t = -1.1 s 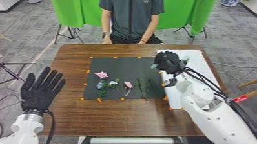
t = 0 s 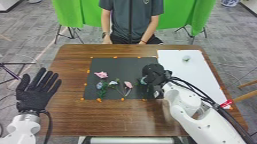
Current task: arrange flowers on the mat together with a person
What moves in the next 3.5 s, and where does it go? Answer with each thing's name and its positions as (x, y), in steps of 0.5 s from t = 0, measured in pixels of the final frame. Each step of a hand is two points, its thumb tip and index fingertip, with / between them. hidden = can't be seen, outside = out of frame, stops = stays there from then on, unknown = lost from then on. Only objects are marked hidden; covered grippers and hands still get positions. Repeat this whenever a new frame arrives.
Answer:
pale blue rose head: (186, 58) (186, 58) (186, 58) hidden hidden (159, 82) (158, 84) (156, 86)
left robot hand: (60, 81)/(57, 74) (58, 78)/(54, 72) (57, 76)/(53, 69) (56, 75)/(51, 68) (54, 73)/(49, 66) (54, 73)/(49, 66) (58, 72)/(53, 66) (60, 71)/(55, 64)
right robot hand: (145, 81)/(143, 76) (145, 73)/(143, 64) (154, 61)/(152, 50) (168, 62)/(170, 53) (175, 66)/(179, 59) (178, 69)/(182, 62) (181, 67)/(184, 60) (182, 64)/(185, 57)
human hand on the left: (111, 45)/(108, 48) (111, 45)/(108, 48) (112, 43)/(108, 46) (113, 35)/(111, 39) (155, 47)/(158, 47) (166, 72)/(171, 72) (137, 53)/(140, 56) (118, 25)/(119, 28)

